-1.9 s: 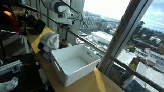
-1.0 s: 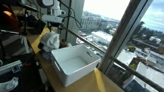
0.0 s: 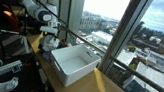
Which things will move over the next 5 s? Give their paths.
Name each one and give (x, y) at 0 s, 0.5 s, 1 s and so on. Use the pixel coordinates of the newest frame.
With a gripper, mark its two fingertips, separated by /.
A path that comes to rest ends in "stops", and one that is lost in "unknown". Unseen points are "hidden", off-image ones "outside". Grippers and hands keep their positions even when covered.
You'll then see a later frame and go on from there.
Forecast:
white towel: (49, 43) (49, 45) (52, 43) (53, 42) (53, 42) (53, 42) (53, 42) (53, 43) (53, 45) (55, 48) (59, 46)
dark blue cloth: (45, 47) (45, 47) (46, 46) (46, 46) (46, 46) (46, 46) (46, 46) (46, 47) (46, 48) (48, 50) (52, 48)
purple patterned cloth: (49, 56) (49, 56) (49, 56) (49, 56) (49, 56) (49, 56) (49, 56) (49, 56) (49, 57) (51, 58) (52, 58)
dark olive cloth: (43, 52) (43, 52) (43, 52) (43, 52) (43, 52) (43, 52) (43, 52) (43, 52) (44, 53) (45, 54) (47, 54)
brown plush toy: (63, 44) (63, 44) (63, 44) (63, 44) (63, 44) (63, 44) (63, 44) (63, 45) (64, 45) (65, 46) (68, 47)
gripper: (55, 40)/(47, 39) (55, 43)/(48, 41) (58, 39)/(55, 39) (65, 36)/(65, 36) (72, 40)/(71, 40) (62, 36)/(56, 35) (53, 31)/(44, 30) (55, 35)/(47, 34) (55, 43)/(47, 42) (59, 49)/(52, 49) (62, 48)/(59, 48)

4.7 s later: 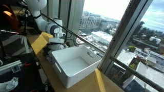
white towel: (57, 49) (61, 43) (65, 34) (77, 32) (83, 44) (79, 58) (76, 64) (76, 67) (76, 69) stops
dark blue cloth: (50, 50) (55, 46) (61, 39) (71, 40) (75, 51) (72, 62) (70, 63) (70, 62) stops
dark olive cloth: (46, 54) (48, 54) stops
gripper: (60, 50)/(55, 49) (64, 43)/(62, 43) (67, 30)/(66, 30) (78, 21)/(78, 21) (85, 37)/(85, 37) (80, 53)/(80, 53) (79, 54)/(75, 53) (82, 43)/(72, 42) (67, 36)/(58, 35) (62, 41)/(53, 41) (63, 45)/(55, 45)

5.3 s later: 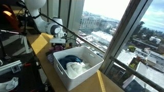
purple patterned cloth: (53, 58) (53, 58) (53, 58) (56, 55) (62, 48) (66, 41) (70, 34) (74, 39) (77, 48) (80, 57) (83, 59)
bright pink cloth: (57, 49) (57, 52) (57, 51) (60, 47) (65, 39) (67, 28) (70, 17) (73, 21) (77, 32) (81, 43) (80, 49)
dark olive cloth: (50, 53) (48, 55) (49, 54) (53, 51) (57, 44) (60, 34) (63, 25) (66, 30) (70, 40) (73, 50) hidden
brown plush toy: (69, 48) (67, 47) (68, 47) (69, 48) (70, 48) (68, 48) (66, 49) (65, 49) (64, 49) stops
gripper: (63, 50)/(55, 49) (60, 55)/(53, 54) (58, 54)/(56, 54) (61, 50)/(61, 50) (66, 43)/(66, 43) (67, 38)/(67, 38) (70, 22)/(70, 22) (81, 16)/(81, 16) (83, 31)/(83, 31) (82, 45)/(82, 45) (81, 50)/(81, 50)

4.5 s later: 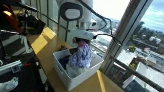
purple patterned cloth: (80, 57) (83, 60) (86, 62) (88, 63) stops
bright pink cloth: (81, 44) (80, 49) (79, 54) (78, 57) stops
gripper: (82, 46)/(82, 46) (81, 50)/(80, 50) (86, 48)/(80, 46) (89, 47)/(79, 44) (88, 45)/(78, 43) (87, 45)/(77, 44) (87, 45)/(77, 44) (87, 46)/(77, 45) (79, 41)/(70, 42) (73, 41)/(67, 42) (69, 46)/(64, 49)

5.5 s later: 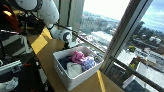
pale pink garment: hidden hidden hidden hidden (72, 48) (79, 50) (85, 52) (87, 56) (86, 60) stops
gripper: (71, 52)/(66, 54) (71, 53)/(68, 55) (70, 53)/(70, 53) (69, 47)/(69, 47) (72, 38)/(72, 38) (80, 20)/(80, 20) (96, 20)/(96, 20) (85, 46)/(85, 46) (84, 44)/(80, 46) (71, 32)/(64, 36) (65, 43)/(58, 46)

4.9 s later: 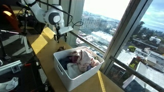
white towel: (76, 70) (76, 71) (76, 71) (77, 72) (77, 72) (77, 72) stops
purple patterned cloth: (88, 65) (89, 66) (90, 67) (90, 67) (90, 67) (91, 68) stops
pale pink garment: (85, 59) (86, 60) (87, 60) (87, 61) (87, 61) (87, 63) (86, 65) (84, 67) stops
brown plush toy: (61, 50) (62, 52) (63, 53) (64, 54) (67, 43) (76, 52) (83, 60) (76, 63) (77, 60) (77, 58) (77, 58)
gripper: (65, 39)/(59, 43) (63, 49)/(56, 51) (65, 55)/(60, 57) (66, 55)/(64, 56) (70, 44)/(69, 44) (84, 44)/(84, 45) (86, 62)/(85, 62) (78, 68)/(77, 68) (82, 59)/(76, 60) (84, 42)/(76, 45) (74, 38)/(66, 40)

